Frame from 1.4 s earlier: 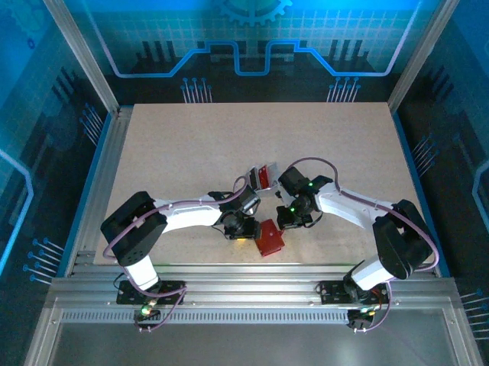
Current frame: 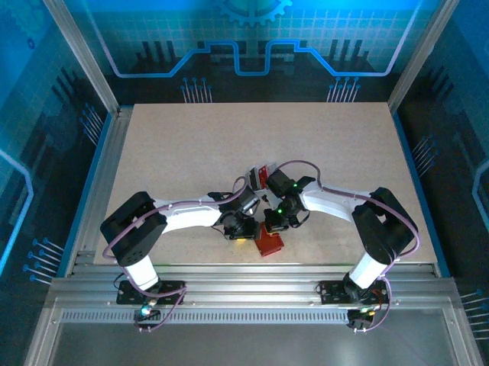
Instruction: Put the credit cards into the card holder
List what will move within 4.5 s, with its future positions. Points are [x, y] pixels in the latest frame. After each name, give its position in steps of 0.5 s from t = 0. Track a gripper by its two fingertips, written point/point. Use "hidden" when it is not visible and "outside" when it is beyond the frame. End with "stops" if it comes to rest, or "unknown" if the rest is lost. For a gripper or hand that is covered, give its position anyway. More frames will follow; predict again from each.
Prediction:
robot's left gripper: [245, 238]/[256, 238] [245, 238]/[256, 238] [245, 238]/[256, 238] [245, 236]/[256, 233] [252, 237]/[262, 234] [251, 234]/[258, 232] [219, 201]/[241, 195] [151, 185]/[179, 179] [137, 179]/[164, 171] [150, 174]/[176, 170]
robot's right gripper: [269, 231]/[270, 231] [268, 232]/[269, 232] [268, 232]/[269, 232] [272, 219]/[282, 219] [271, 233]/[281, 233] [269, 232]/[274, 232] [262, 202]/[286, 202] [325, 184]/[354, 188] [330, 178]/[358, 180] [318, 173]/[343, 171]

